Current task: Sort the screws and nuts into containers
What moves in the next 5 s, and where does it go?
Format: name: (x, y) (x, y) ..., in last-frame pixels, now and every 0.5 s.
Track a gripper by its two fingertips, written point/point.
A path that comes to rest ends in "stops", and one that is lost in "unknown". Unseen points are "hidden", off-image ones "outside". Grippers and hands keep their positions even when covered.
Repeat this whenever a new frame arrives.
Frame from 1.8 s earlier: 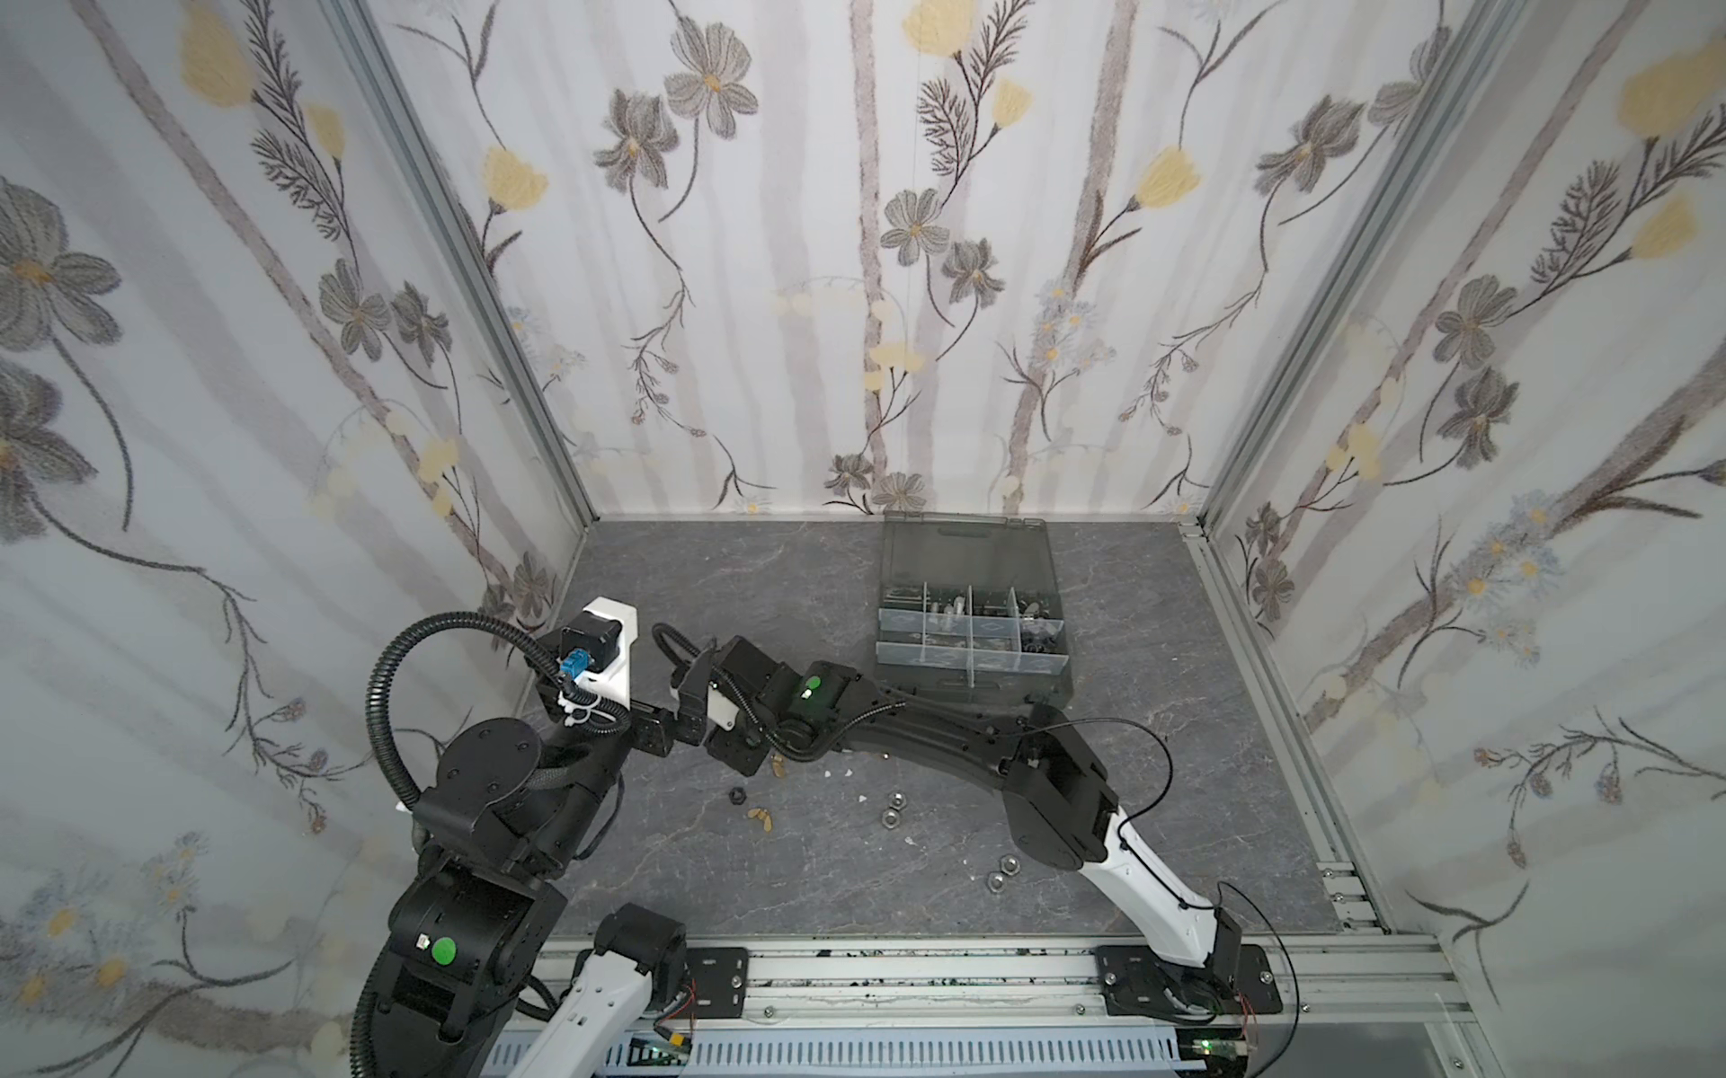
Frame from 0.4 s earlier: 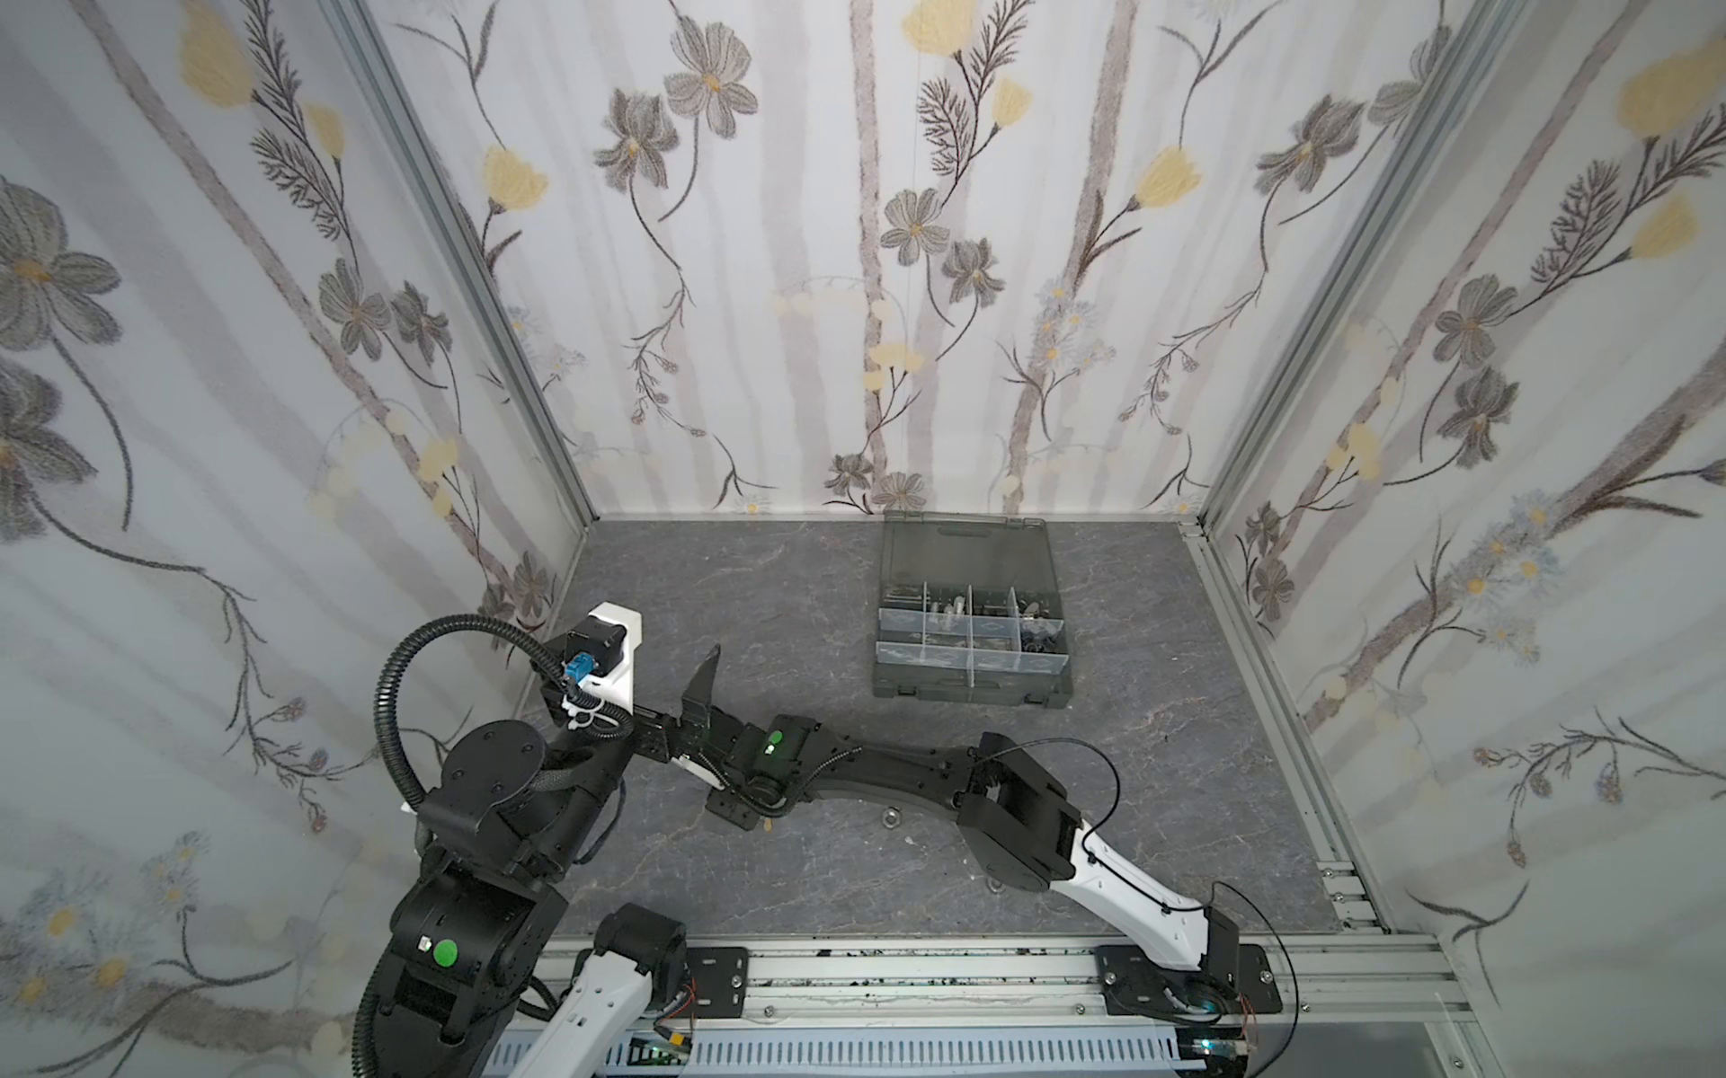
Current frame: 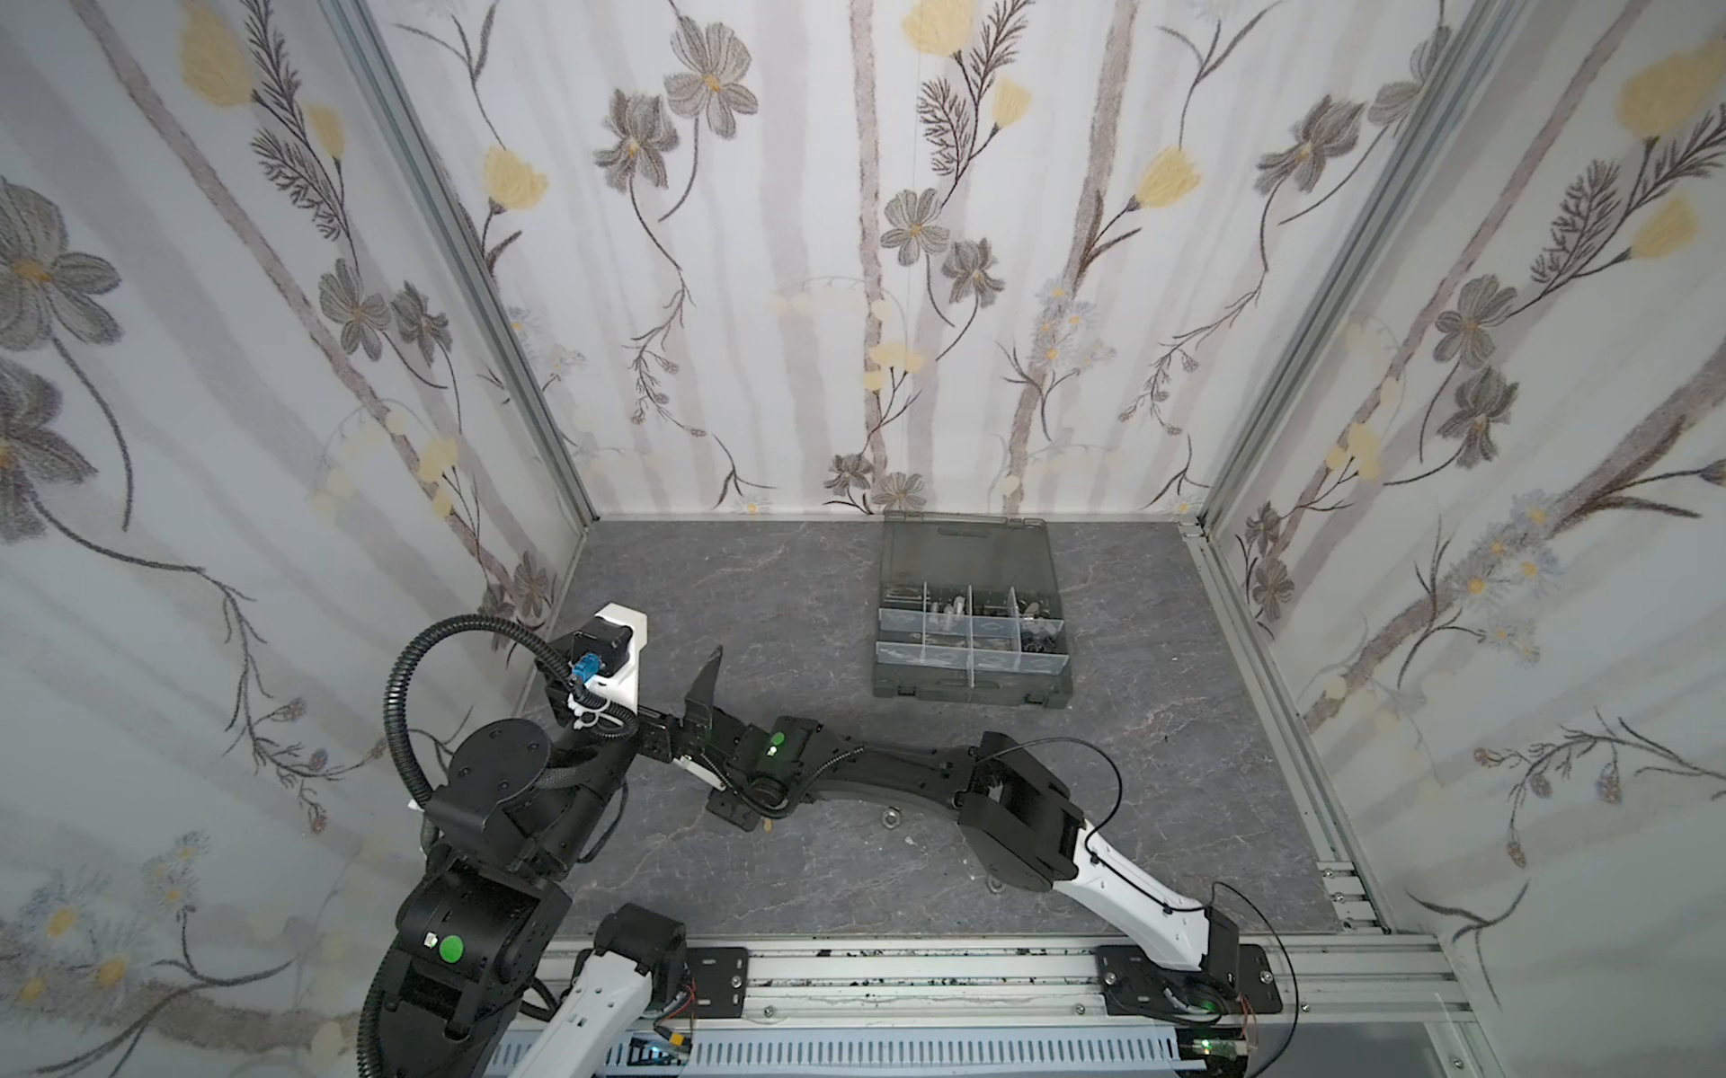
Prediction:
robot's left gripper: (624, 615)/(718, 651) (627, 617)/(720, 652) (631, 615)/(723, 648) (659, 586)/(746, 619) (665, 582)/(751, 616) (668, 582)/(754, 617) (677, 582)/(761, 621) stops
robot's right gripper: (728, 797)/(737, 781) (757, 791)/(763, 781) (835, 658)/(843, 651) (1010, 614)/(1020, 611) (1023, 630)/(1035, 627) (1024, 634)/(1048, 630) (985, 735)/(1008, 737) (968, 760)/(992, 762) (973, 768)/(999, 769) (979, 774)/(991, 774) (976, 731)/(982, 731)

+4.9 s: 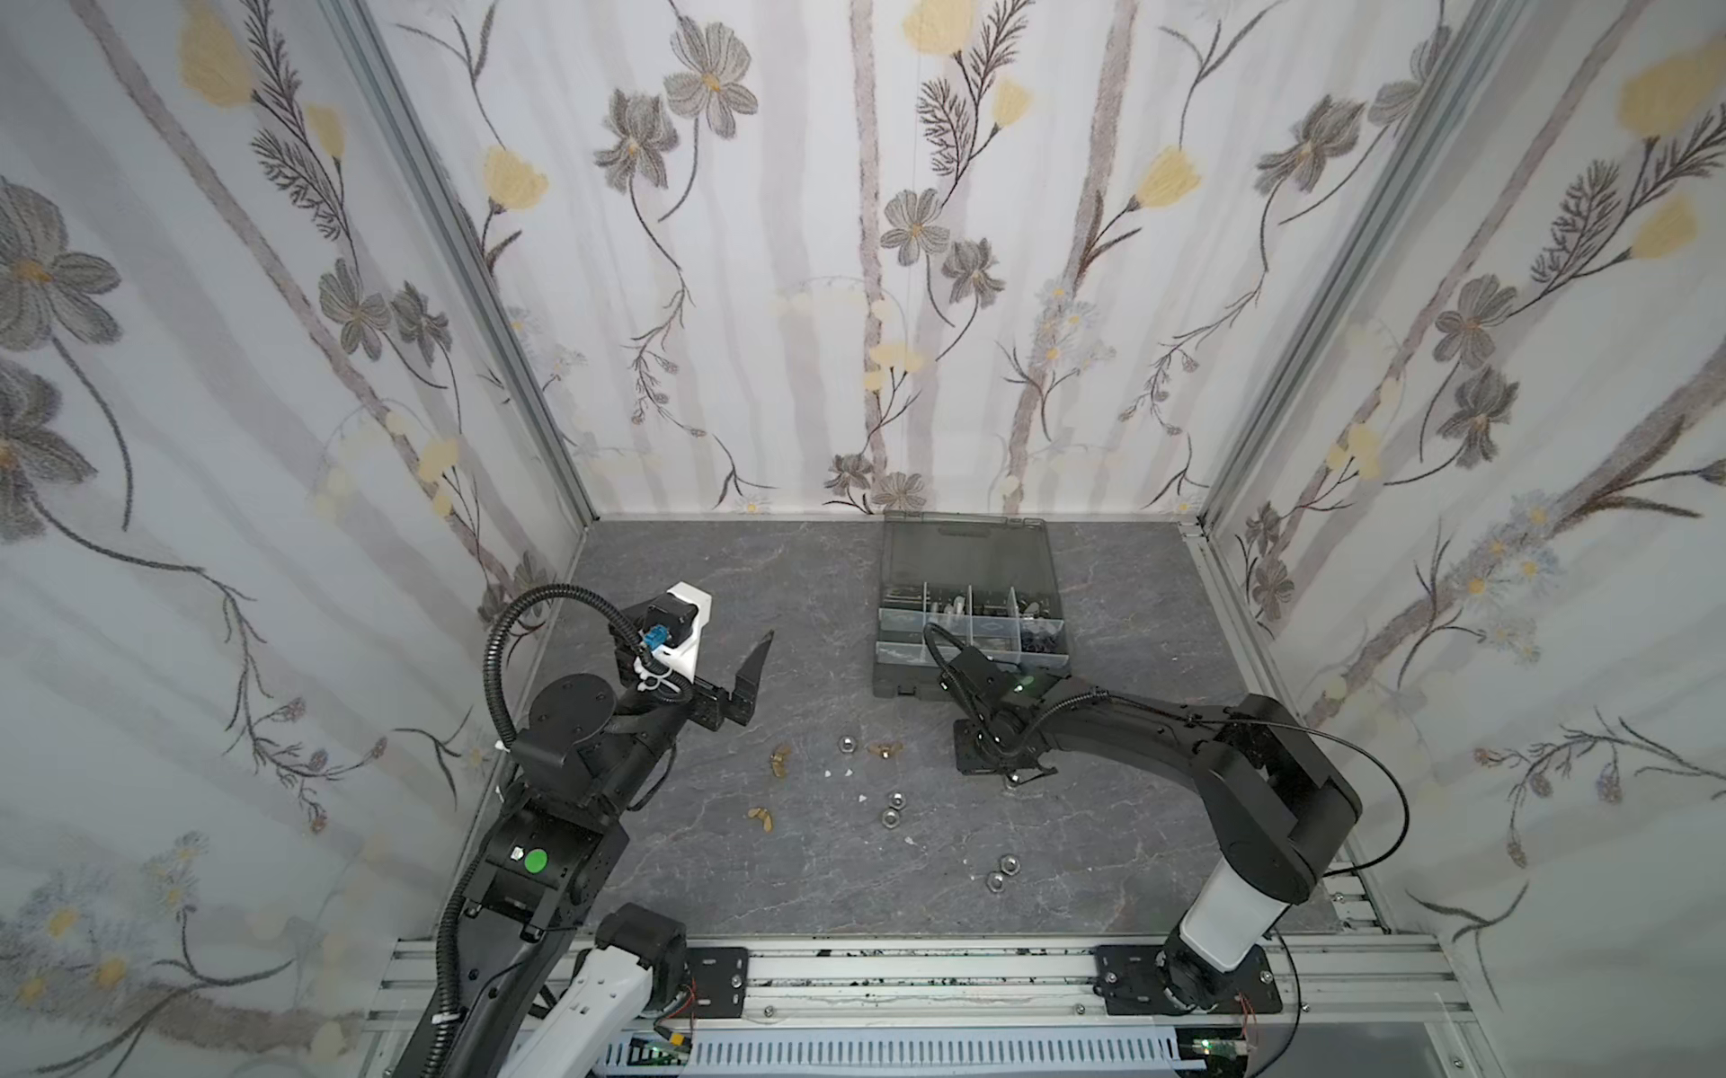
robot's right gripper: (977, 757)/(983, 757) (1006, 626)/(1011, 626) (996, 628)/(1001, 627) (989, 628)/(1006, 626) (892, 692)/(912, 675) (868, 760)/(877, 733) (878, 768)/(883, 749) (880, 762)/(882, 755) (918, 718)/(921, 712) (976, 631)/(981, 627) (985, 629)/(990, 626)

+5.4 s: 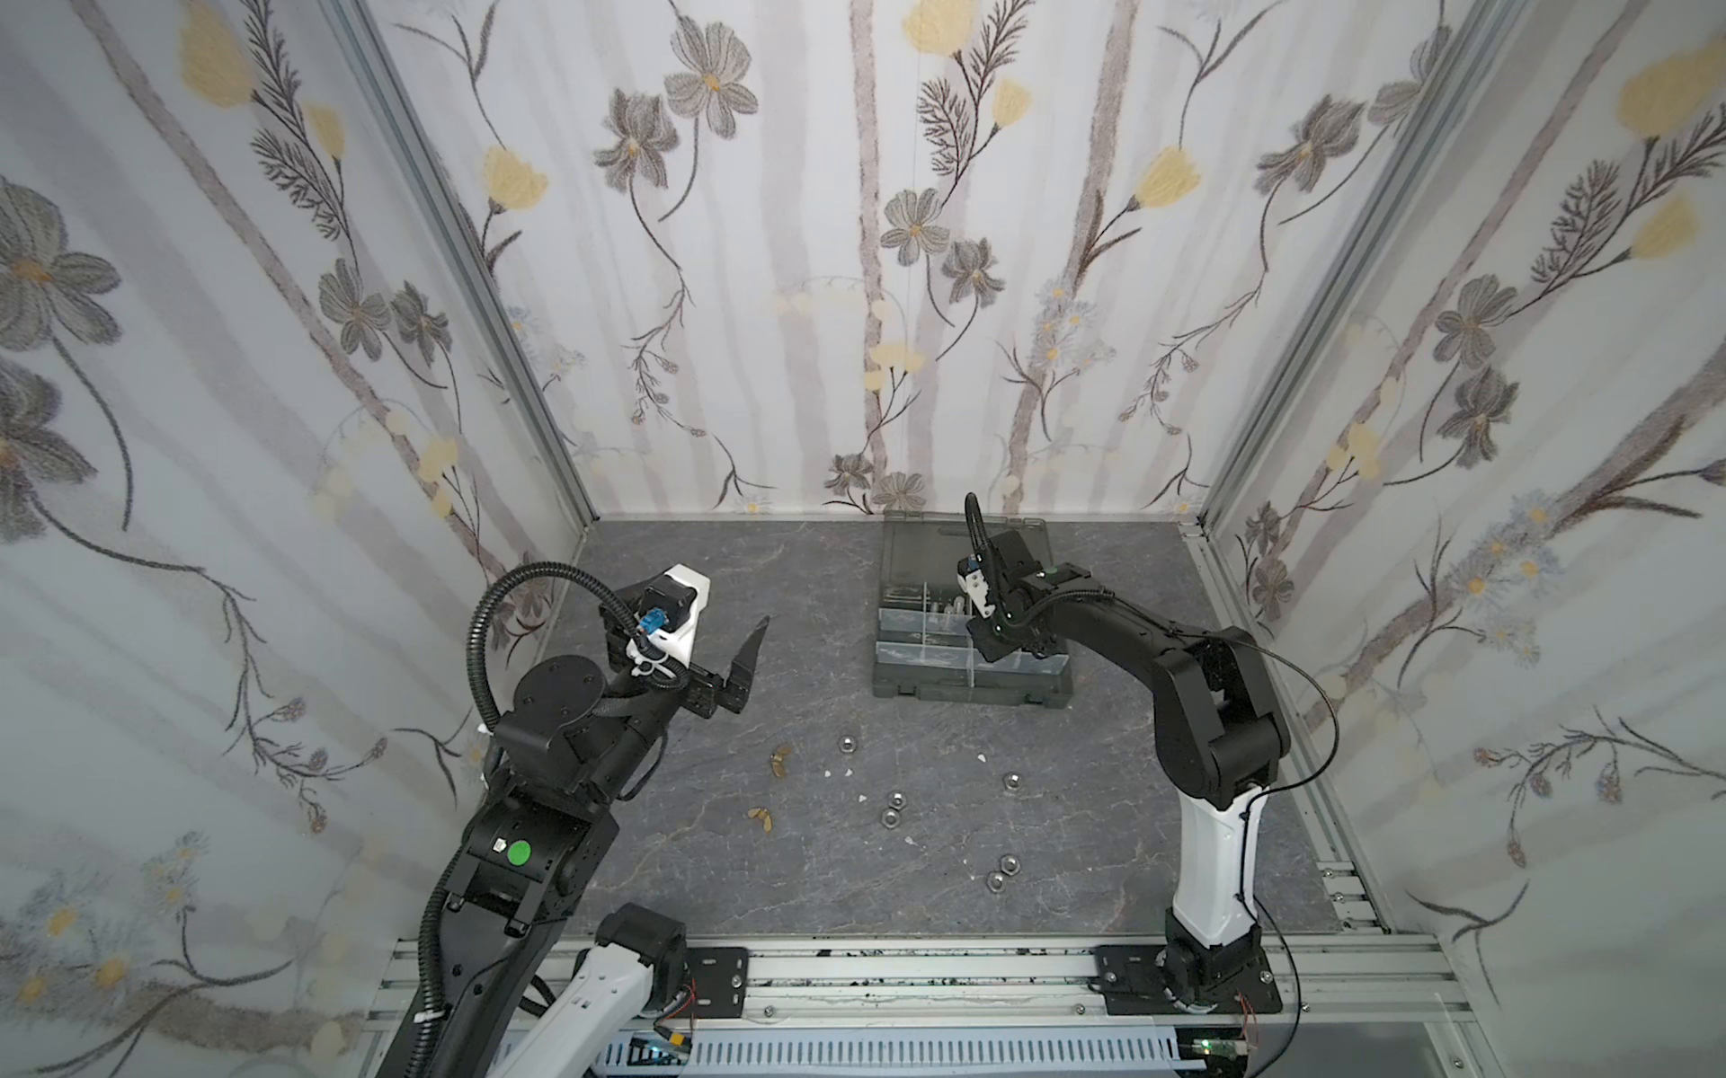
brass wing nut: (779, 760) (779, 760) (779, 760) hidden hidden hidden hidden hidden hidden hidden (990, 644)
robot's left gripper: (680, 573)/(763, 619) (675, 576)/(760, 622) (650, 586)/(741, 630) (633, 606)/(727, 648) (632, 623)/(726, 667) (634, 627)/(728, 673) (633, 625)/(727, 670) (637, 616)/(730, 662) (647, 610)/(737, 656) (650, 606)/(740, 654) (666, 626)/(751, 681)
robot's right gripper: (987, 640)/(992, 637) (970, 629)/(985, 620) (812, 688)/(845, 675) (764, 742)/(796, 739) (764, 756)/(791, 754) (772, 754)/(784, 752) (807, 747)/(811, 746) (931, 644)/(936, 643) (1005, 621)/(1010, 620) (990, 621)/(995, 620) (976, 624)/(996, 619)

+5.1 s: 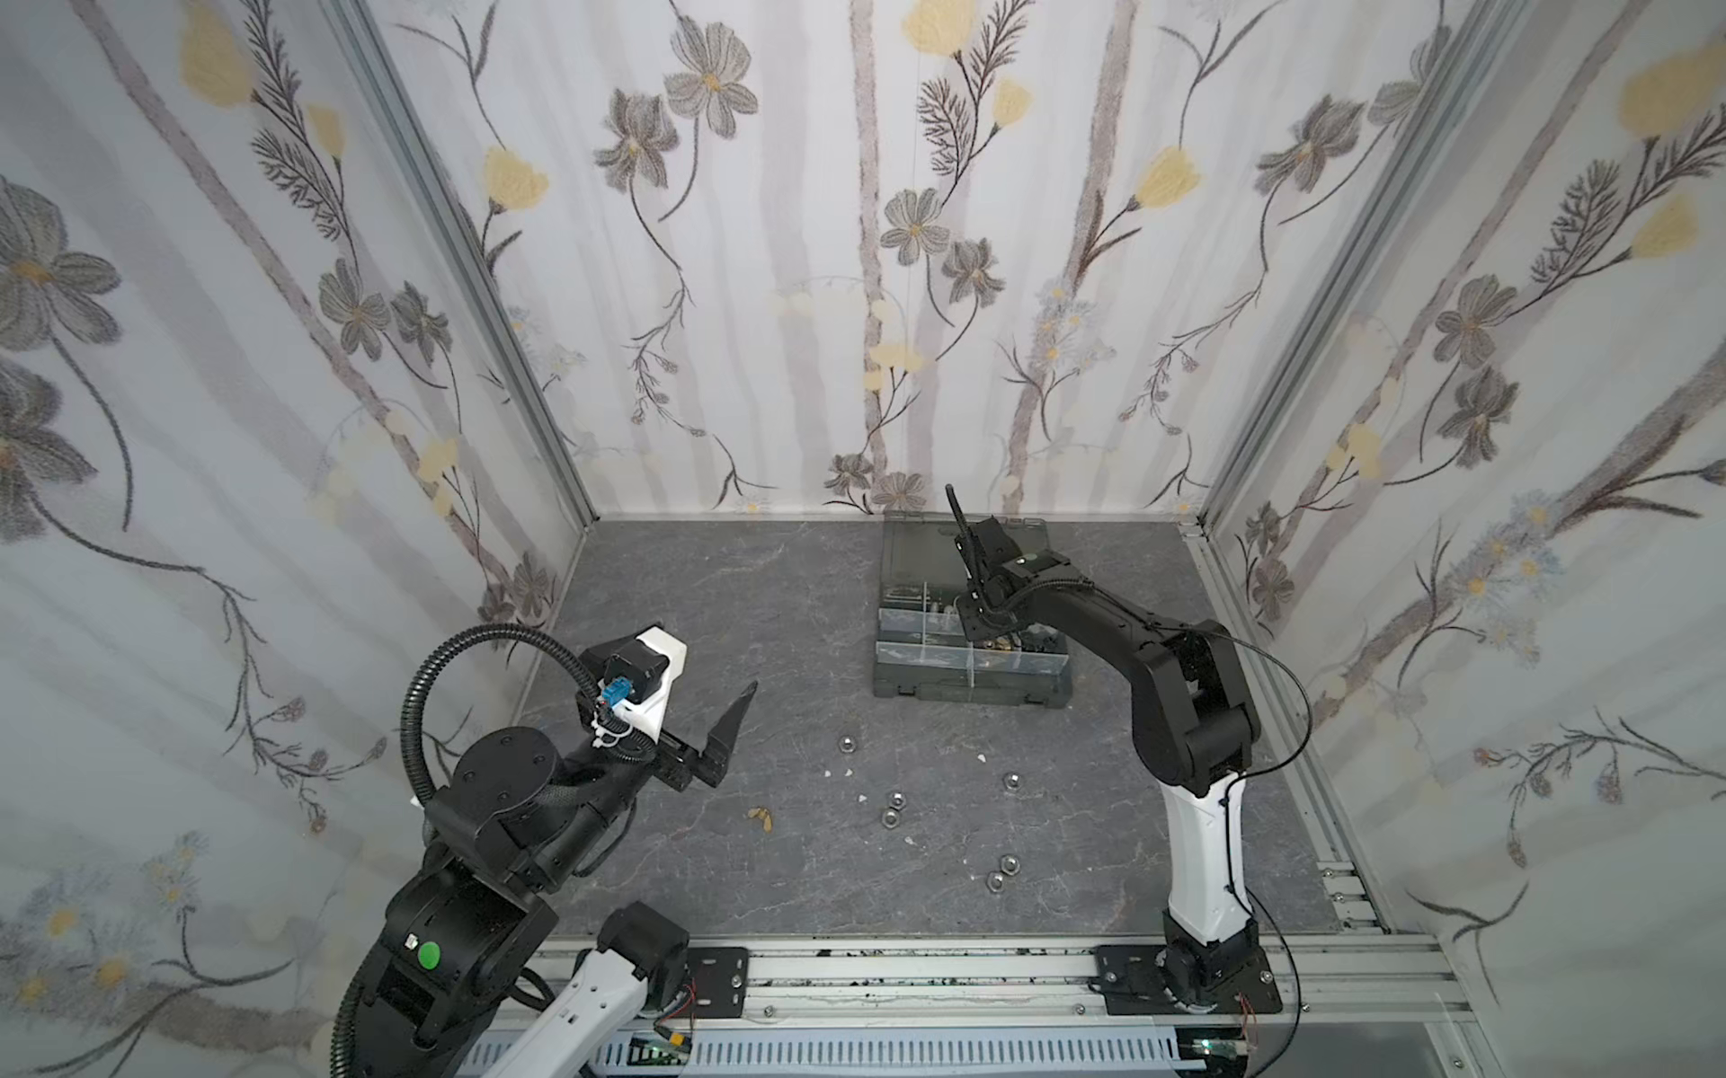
robot's left gripper: (669, 629)/(752, 686) (701, 670)/(771, 742) (690, 689)/(758, 765) (686, 697)/(753, 776) (681, 702)/(749, 783) (685, 700)/(752, 780) (693, 698)/(759, 776) stops
robot's right gripper: (974, 623)/(997, 617) (850, 667)/(880, 643) (747, 800)/(778, 772) (750, 822)/(778, 798) (755, 807)/(764, 799) (771, 803)/(776, 798) (837, 719)/(842, 716) (973, 623)/(979, 621) (991, 626)/(996, 625) (986, 624)/(1011, 620) (1005, 692)/(1037, 688)

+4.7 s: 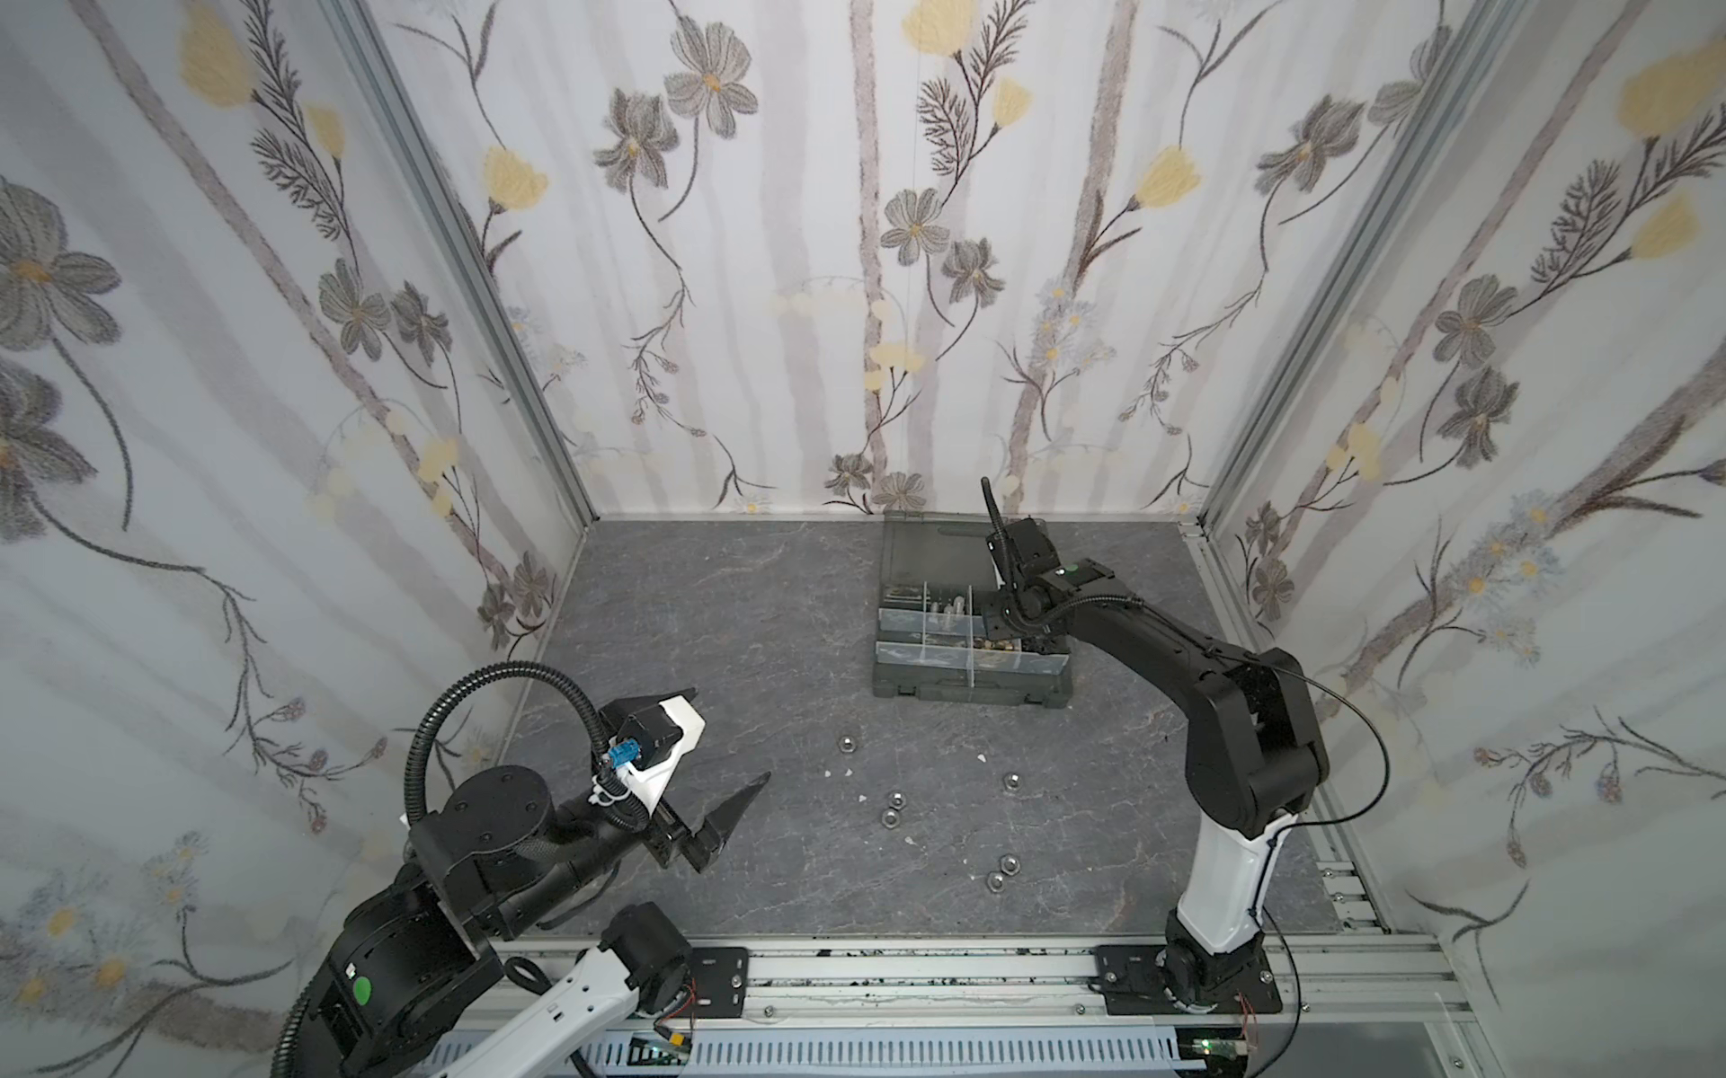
silver hex nut: (1011, 782) (1011, 782) hidden hidden hidden hidden hidden hidden hidden (938, 639) (938, 639)
robot's right gripper: (991, 620)/(1018, 615) (1001, 743)/(1035, 740) (1000, 787)/(1035, 787) (1001, 787)/(1024, 787) (1004, 783)/(1023, 782) (1004, 778)/(1017, 778) (963, 700)/(975, 699) (939, 630)/(950, 628) (933, 631)/(945, 629) (960, 643)/(989, 638) (1015, 825)/(1047, 826)

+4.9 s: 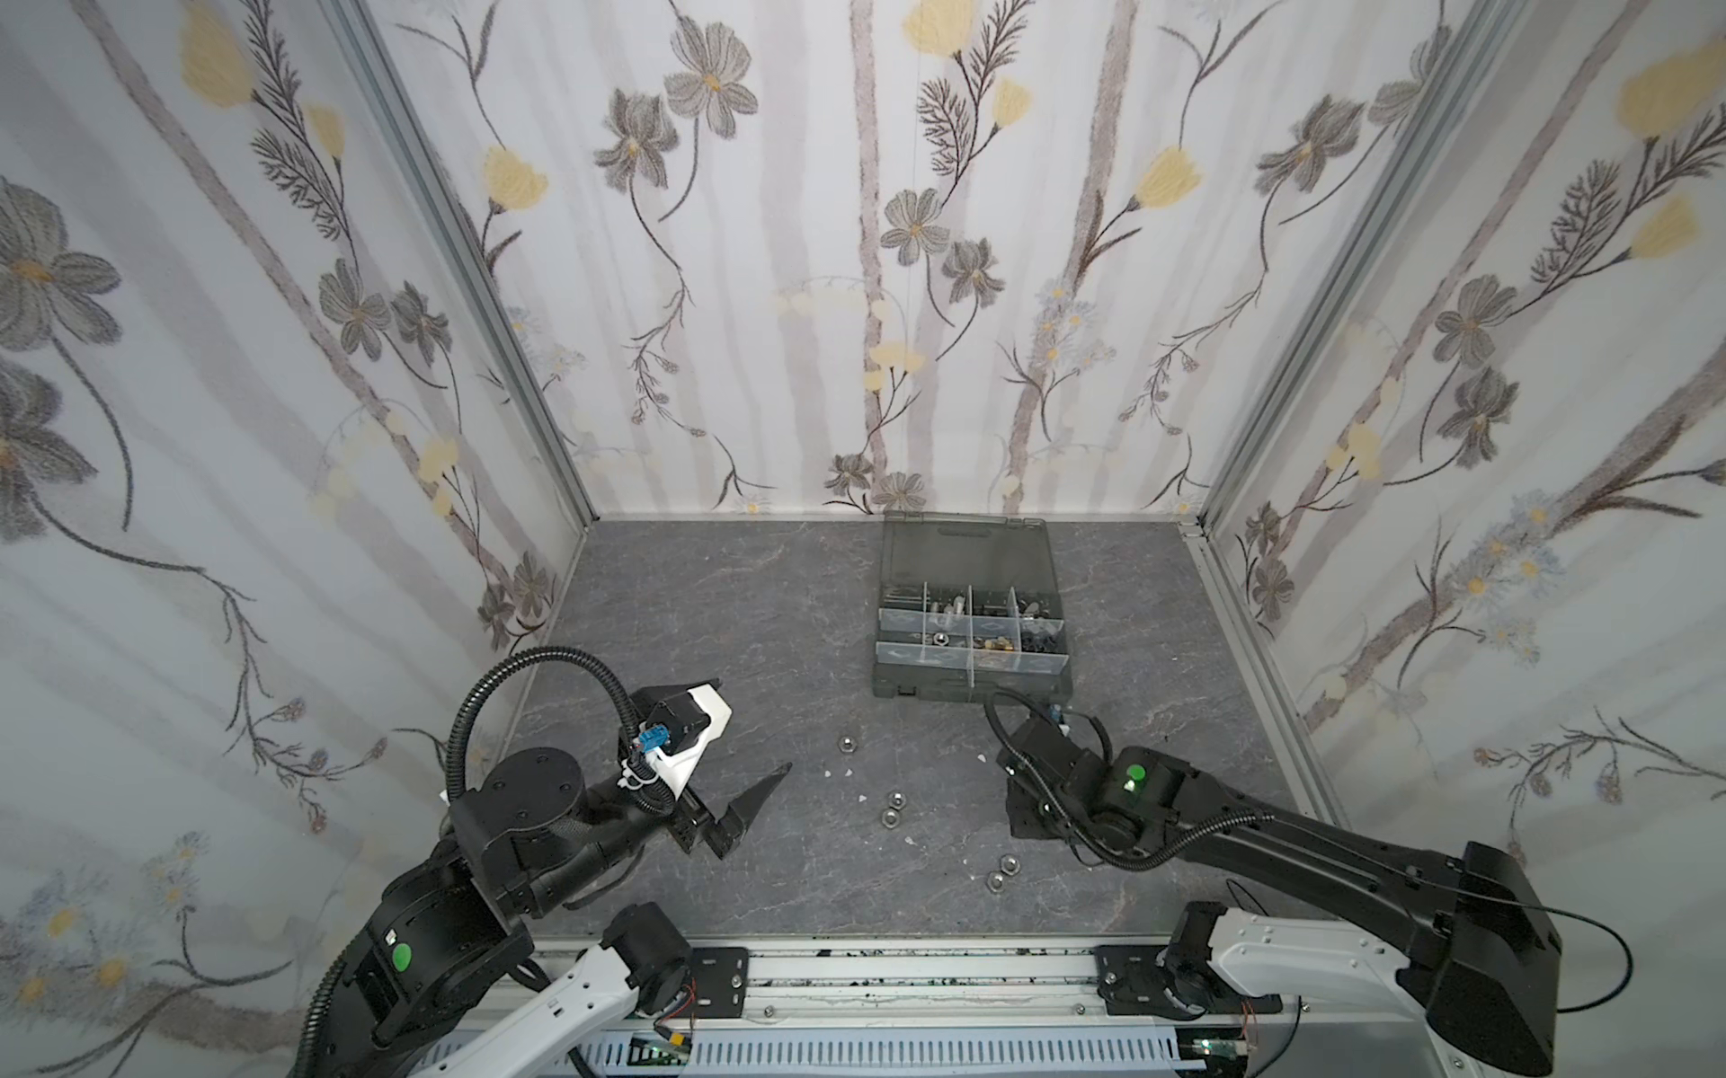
robot's right gripper: (1009, 806)/(1042, 806) (999, 865)/(1034, 872) (998, 870)/(1025, 877) (1001, 864)/(1021, 869) (999, 854)/(1012, 856) (971, 691)/(984, 691) (936, 613)/(947, 611) (934, 633)/(945, 630) (935, 626)/(957, 620) (966, 758)/(992, 748) (987, 876)/(1020, 875)

